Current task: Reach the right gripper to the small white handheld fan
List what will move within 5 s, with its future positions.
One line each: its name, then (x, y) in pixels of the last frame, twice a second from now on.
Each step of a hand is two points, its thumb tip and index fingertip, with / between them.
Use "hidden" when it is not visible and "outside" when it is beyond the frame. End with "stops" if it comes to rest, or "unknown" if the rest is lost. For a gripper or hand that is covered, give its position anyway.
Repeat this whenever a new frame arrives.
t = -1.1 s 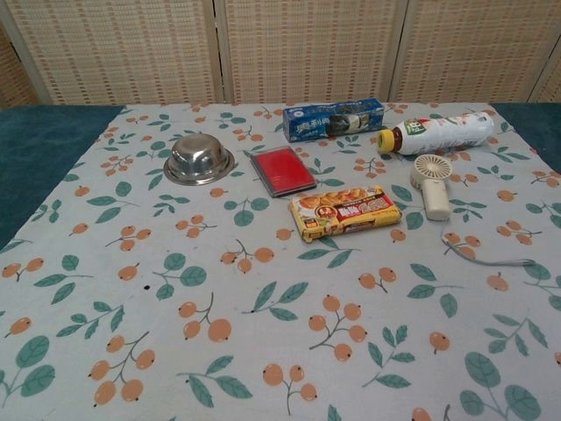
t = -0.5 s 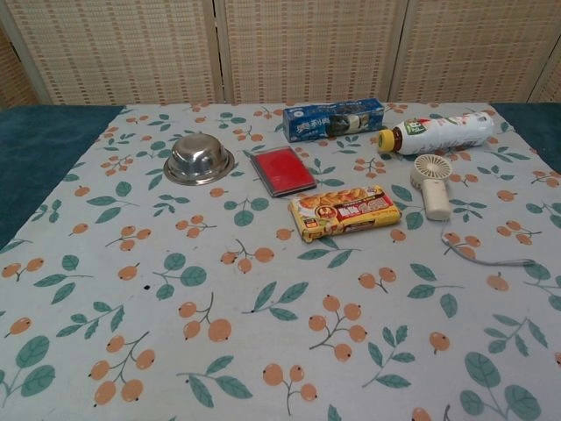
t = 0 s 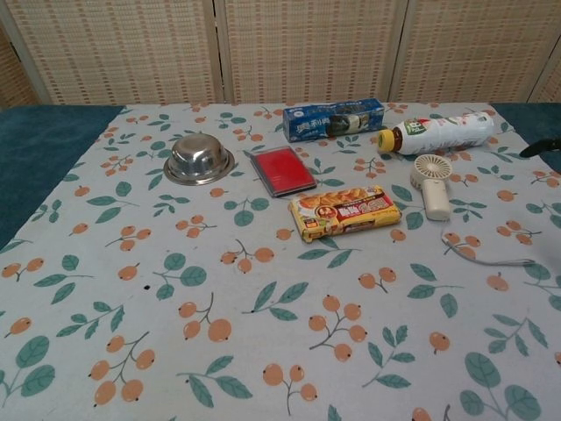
five-fingered robot hand: (559, 172)/(521, 155) (522, 189)/(483, 173) (503, 193)/(466, 180) (491, 193)/(457, 178) (485, 195)/(452, 181) (477, 197)/(444, 182) (473, 196)/(441, 181) (471, 195)/(439, 181) (468, 196)/(437, 181) stops

